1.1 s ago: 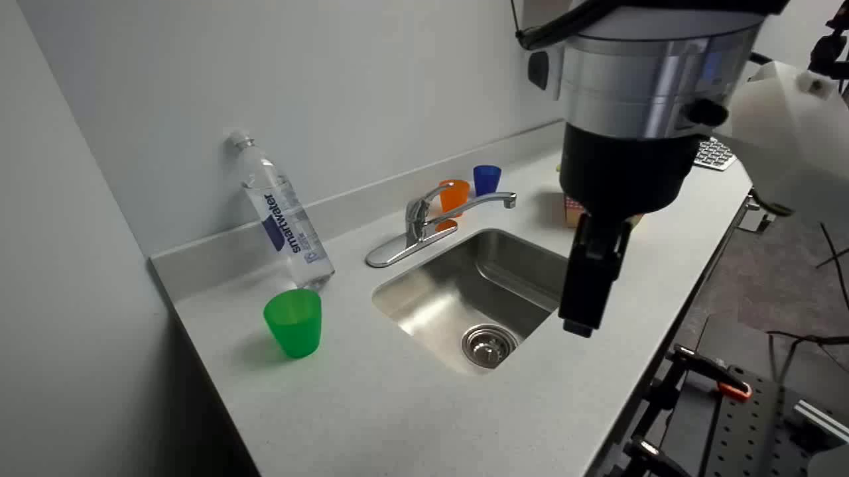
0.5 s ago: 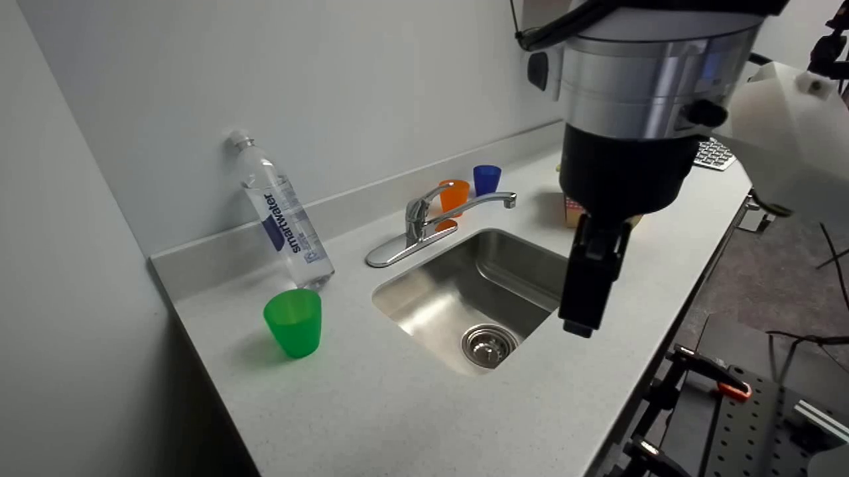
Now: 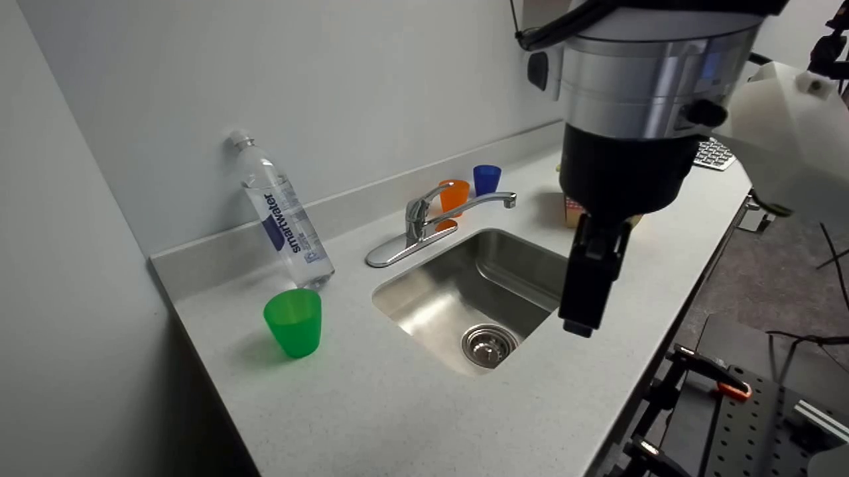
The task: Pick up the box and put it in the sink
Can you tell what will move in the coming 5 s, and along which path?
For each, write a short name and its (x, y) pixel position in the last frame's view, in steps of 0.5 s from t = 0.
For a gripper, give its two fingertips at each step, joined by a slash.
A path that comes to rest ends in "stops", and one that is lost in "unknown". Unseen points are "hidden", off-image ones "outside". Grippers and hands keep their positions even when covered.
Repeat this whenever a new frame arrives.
gripper: (598, 260)/(579, 325) (600, 236)/(576, 289) (613, 208)/(583, 244) (623, 201)/(588, 229) (618, 203)/(586, 232) (610, 188)/(580, 215) (618, 182)/(583, 203) (622, 182)/(587, 201) (618, 184)/(587, 204) (600, 198)/(584, 208) (561, 200)/(559, 202)

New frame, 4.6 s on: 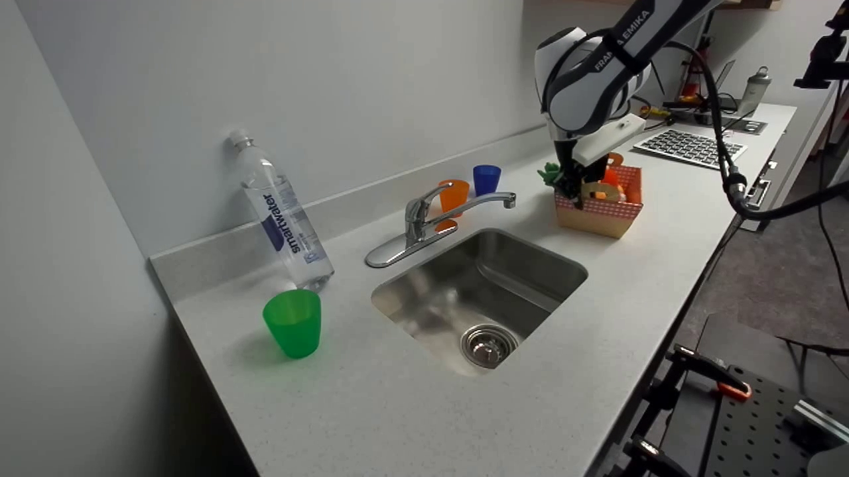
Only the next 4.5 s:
red checkered box of toy fruit: (598, 200) (594, 211) (589, 221) (590, 232) (598, 243) (599, 255) (594, 267) (564, 283) (517, 303) (480, 318)
gripper: (592, 199)/(580, 206) (559, 202)/(556, 204) (557, 216)/(554, 218) (566, 226)/(565, 228) (584, 239)/(583, 241) (583, 252)/(582, 255) (577, 268)/(577, 272) (533, 317)/(533, 322) (481, 352)/(478, 374) (478, 350)/(475, 372)

